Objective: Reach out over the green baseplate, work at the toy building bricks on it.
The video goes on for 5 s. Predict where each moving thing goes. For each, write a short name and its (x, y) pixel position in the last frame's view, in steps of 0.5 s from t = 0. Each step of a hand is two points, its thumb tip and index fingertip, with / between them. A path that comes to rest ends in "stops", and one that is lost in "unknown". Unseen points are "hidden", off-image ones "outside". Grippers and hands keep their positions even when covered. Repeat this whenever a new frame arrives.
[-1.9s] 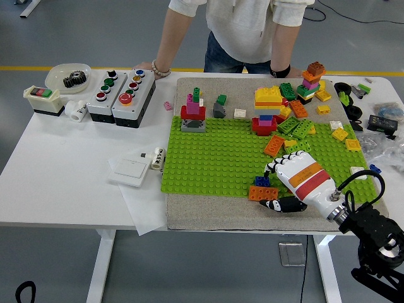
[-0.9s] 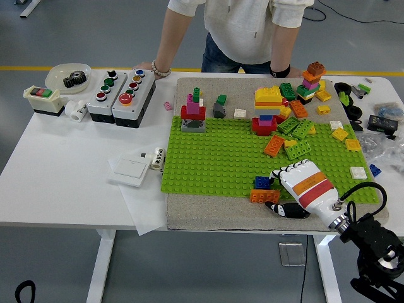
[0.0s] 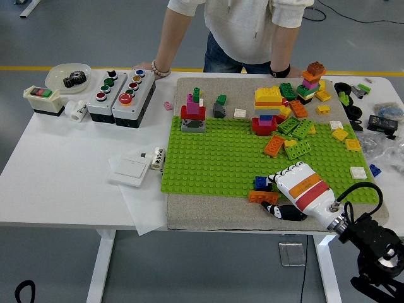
flat orange brick: (263, 197) (263, 197) (263, 197) (267, 197) (267, 193) (264, 185) (265, 173) (284, 154) (311, 141) (322, 150) (321, 158)
robot hand: (262, 203)/(270, 189) (259, 203)/(268, 190) (262, 202)/(269, 190) (265, 201)/(271, 191) (265, 198)/(271, 189) (262, 190)/(268, 181) (262, 178)/(268, 169) (281, 158)/(287, 150) (309, 145)/(314, 133) (320, 153)/(320, 129) (310, 159)/(311, 110)
human hand on the left: (153, 81)/(133, 69) (153, 81)/(133, 69) (153, 81)/(133, 69) (153, 81)/(133, 69) (162, 71)/(146, 69) (176, 85)/(163, 97) (186, 105)/(170, 125) stops

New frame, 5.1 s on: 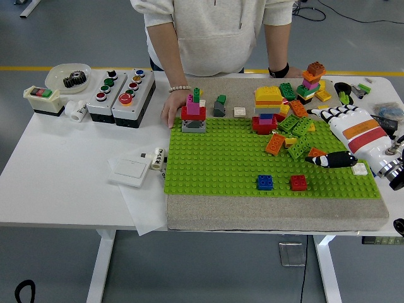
red square brick: (299, 183) (299, 183) (299, 183) (299, 183) (299, 183) (299, 183) (298, 183) (294, 180) (275, 173) (265, 176) (267, 177)
robot hand: (306, 159)/(307, 111) (294, 182)/(295, 169) (295, 185)/(296, 174) (294, 193)/(289, 167) (297, 191)/(295, 172) (298, 190)/(299, 175) (297, 190)/(298, 174) (292, 187)/(295, 172) (273, 181)/(276, 165) (263, 184)/(264, 167) (266, 186)/(267, 169)

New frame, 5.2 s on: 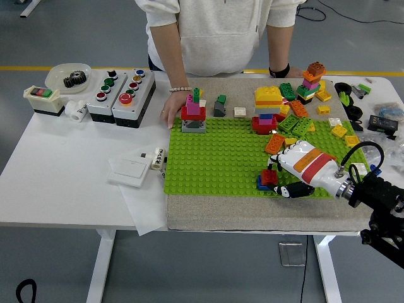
robot hand: (268, 186)/(270, 169) (266, 187)/(267, 170) (265, 187)/(266, 170) (265, 189)/(259, 165) (264, 187)/(255, 157) (263, 190)/(254, 157) (259, 190)/(254, 159) (258, 198)/(259, 176) (260, 203)/(262, 182) stops

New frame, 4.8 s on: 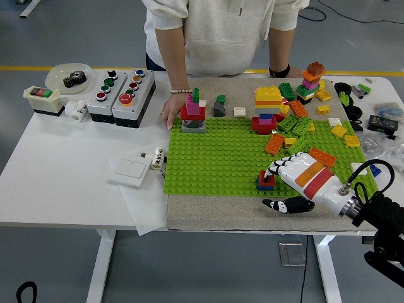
robot hand: (263, 201)/(266, 181) (261, 203)/(263, 182) (261, 203)/(263, 183) (261, 203)/(263, 184) (260, 205)/(263, 185) (261, 199)/(263, 179) (288, 168)/(293, 150) (324, 154)/(332, 134) (337, 160)/(344, 139) (323, 165)/(330, 145) (321, 169)/(328, 149)
human hand on the left: (186, 109)/(169, 129) (186, 109)/(169, 129) (186, 109)/(169, 129) (186, 109)/(169, 129) (186, 109)/(169, 129) (176, 73)/(171, 89) (113, 29)/(119, 36) outside outside outside outside
human hand on the right: (284, 78)/(304, 74) (284, 78)/(304, 74) (284, 78)/(304, 74) (284, 78)/(304, 74) (284, 78)/(304, 74) (283, 78)/(304, 74) (217, 72)/(228, 73) (120, 70)/(128, 72) outside outside outside

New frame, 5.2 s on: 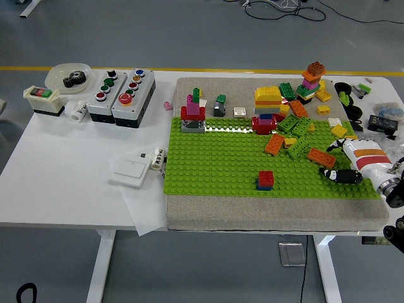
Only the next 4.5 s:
flat orange brick: (321, 158) (321, 159) (321, 159) (322, 159) (322, 157) (322, 154) (318, 157) (308, 170) (298, 179) (292, 181)
robot hand: (320, 170)/(327, 150) (319, 170)/(328, 155) (320, 168)/(329, 156) (321, 166)/(330, 156) (321, 163)/(332, 154) (322, 161)/(331, 151) (320, 165)/(327, 151) (311, 178)/(315, 162) (300, 186)/(304, 170) (291, 188)/(294, 171)

